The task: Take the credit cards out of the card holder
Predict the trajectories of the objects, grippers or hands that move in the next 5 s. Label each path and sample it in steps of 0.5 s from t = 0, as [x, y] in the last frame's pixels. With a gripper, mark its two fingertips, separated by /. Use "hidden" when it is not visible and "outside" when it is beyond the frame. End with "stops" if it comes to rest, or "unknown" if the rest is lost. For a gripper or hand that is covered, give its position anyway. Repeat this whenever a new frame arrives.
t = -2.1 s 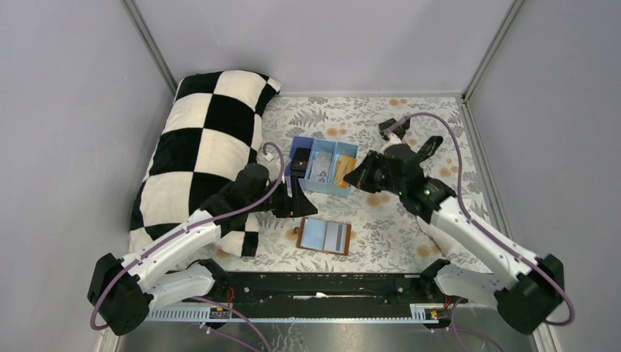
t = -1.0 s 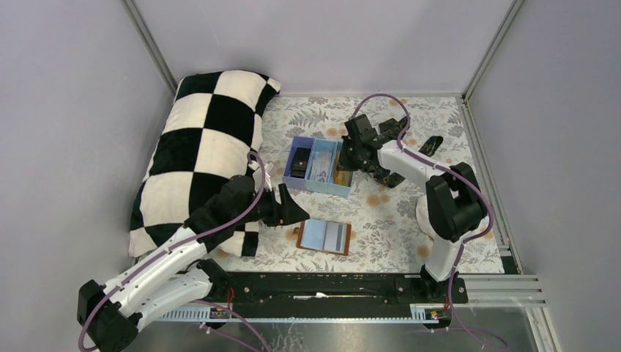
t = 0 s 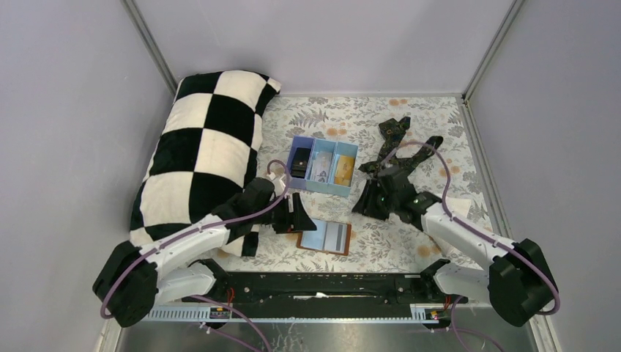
silver card: [336, 237] [335, 237] [334, 237] [333, 236] [324, 234] [313, 235] [309, 236] [309, 236] [311, 236] [317, 235] [331, 234]
robot's right gripper: [352, 210]/[361, 212] [337, 227]/[344, 230] [336, 231]/[342, 233] [334, 228]/[339, 231] [326, 226]/[332, 228] [309, 227]/[314, 228] [313, 224]/[319, 226] [322, 233]/[327, 236] [318, 233]/[320, 234] [327, 236]/[327, 236] [341, 234]/[341, 234]

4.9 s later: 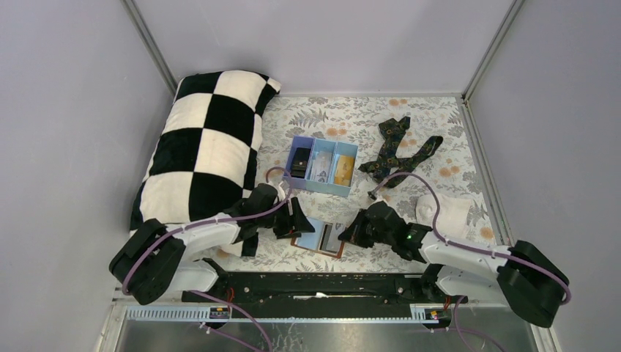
silver card: [330, 236] [330, 224] [323, 222] [322, 222] [319, 222] [318, 214] [320, 187] [322, 164] stops
robot's left gripper: [302, 234]/[314, 229] [313, 224]/[321, 222] [318, 225]/[322, 223] [312, 225]/[319, 222] [315, 222]/[317, 222] [316, 208]/[316, 208] [320, 163]/[320, 163] [318, 164]/[322, 164] [307, 154]/[316, 153] [314, 226]/[323, 225] [318, 234]/[327, 232]
robot's right gripper: [340, 237]/[340, 237] [331, 223]/[331, 223] [325, 222]/[325, 222] [327, 222]/[327, 222] [323, 223]/[323, 223] [330, 215]/[343, 217] [369, 203]/[389, 209] [376, 210]/[395, 217] [348, 227]/[363, 233] [337, 230]/[342, 233] [336, 236]/[341, 238]

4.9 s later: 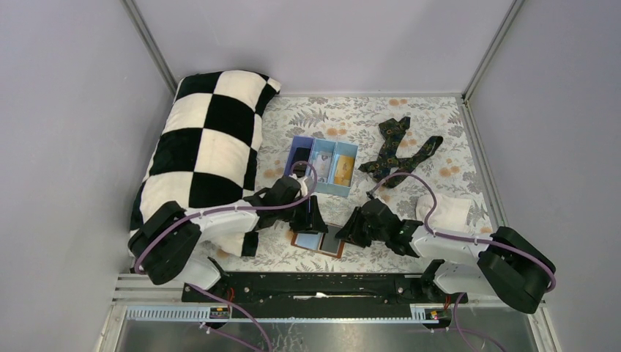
black card: [331, 239] [330, 239] [330, 239] [330, 238] [329, 238] [329, 237] [326, 238] [322, 238] [320, 238] [314, 236] [307, 234]
robot's left gripper: [319, 231]/[328, 230] [318, 235]/[327, 234] [319, 235]/[327, 233] [319, 235]/[328, 233] [321, 235]/[327, 233] [322, 235]/[322, 235] [319, 235]/[319, 235] [314, 234]/[314, 234] [313, 234]/[313, 234] [307, 233]/[307, 233] [298, 231]/[298, 231]

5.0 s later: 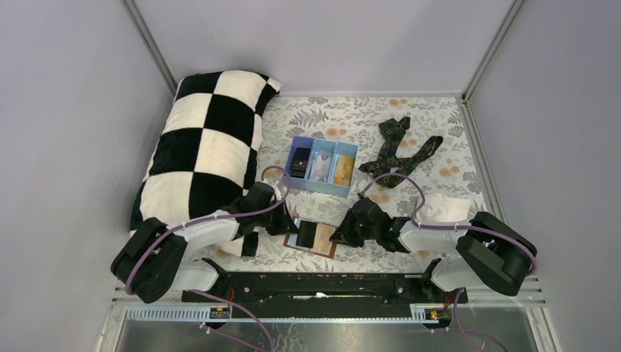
black card: [307, 234] [305, 234] [305, 234] [306, 234] [309, 231] [316, 225] [314, 224] [306, 219] [302, 193] [288, 148] [294, 152]
robot's left gripper: [298, 231]/[298, 231] [298, 230]/[298, 230] [297, 230]/[297, 230] [299, 231]/[299, 231] [299, 231]/[299, 231] [294, 216]/[307, 213] [303, 223]/[314, 219] [308, 220]/[308, 220] [300, 182]/[300, 182] [286, 140]/[286, 140] [293, 148]/[293, 148]
robot's right gripper: [331, 238]/[333, 239] [323, 231]/[327, 233] [314, 234]/[320, 235] [310, 233]/[314, 235] [314, 230]/[314, 230] [323, 225]/[323, 225] [320, 224]/[320, 224] [315, 225]/[315, 225] [319, 218]/[333, 222] [333, 217]/[351, 221] [336, 219]/[354, 224]

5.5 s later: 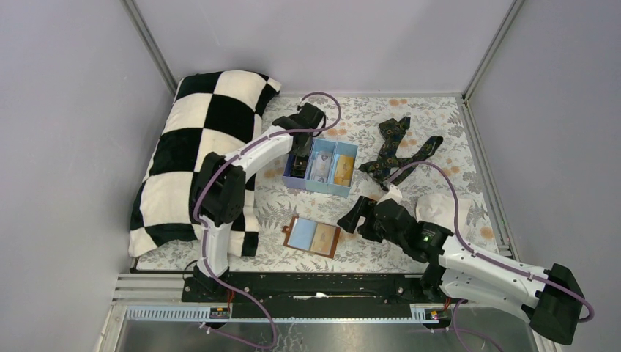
robot's left gripper: [297, 153]/[297, 153] [298, 152]/[305, 154] [301, 156]/[313, 158] [291, 228]/[303, 227] [293, 231]/[304, 230] [298, 231]/[308, 229] stops
robot's right gripper: [339, 221]/[357, 227] [341, 221]/[359, 227] [340, 224]/[358, 229] [326, 232]/[338, 236] [323, 236]/[335, 241] [321, 236]/[332, 240] [328, 237]/[340, 242] [327, 237]/[339, 242] [325, 237]/[336, 241] [323, 237]/[333, 241] [320, 235]/[330, 239]

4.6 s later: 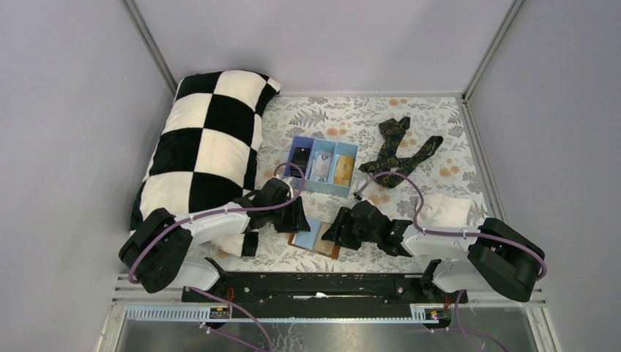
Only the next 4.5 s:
second gold card: [326, 238] [321, 235] [316, 233] [312, 233] [310, 233] [310, 233] [312, 233] [310, 234] [312, 234] [318, 236]
robot's left gripper: [299, 230]/[310, 229] [300, 230]/[310, 229] [299, 232]/[309, 230] [279, 219]/[290, 216] [297, 230]/[307, 227] [300, 234]/[309, 231] [301, 234]/[309, 231] [298, 229]/[307, 227] [305, 231]/[314, 229] [306, 232]/[314, 228]
robot's right gripper: [322, 237]/[333, 241] [319, 235]/[329, 238] [310, 231]/[319, 234] [301, 229]/[310, 232] [315, 229]/[324, 233] [319, 235]/[323, 237] [317, 235]/[319, 237] [318, 237]/[318, 237] [319, 237]/[319, 237] [324, 239]/[324, 239]

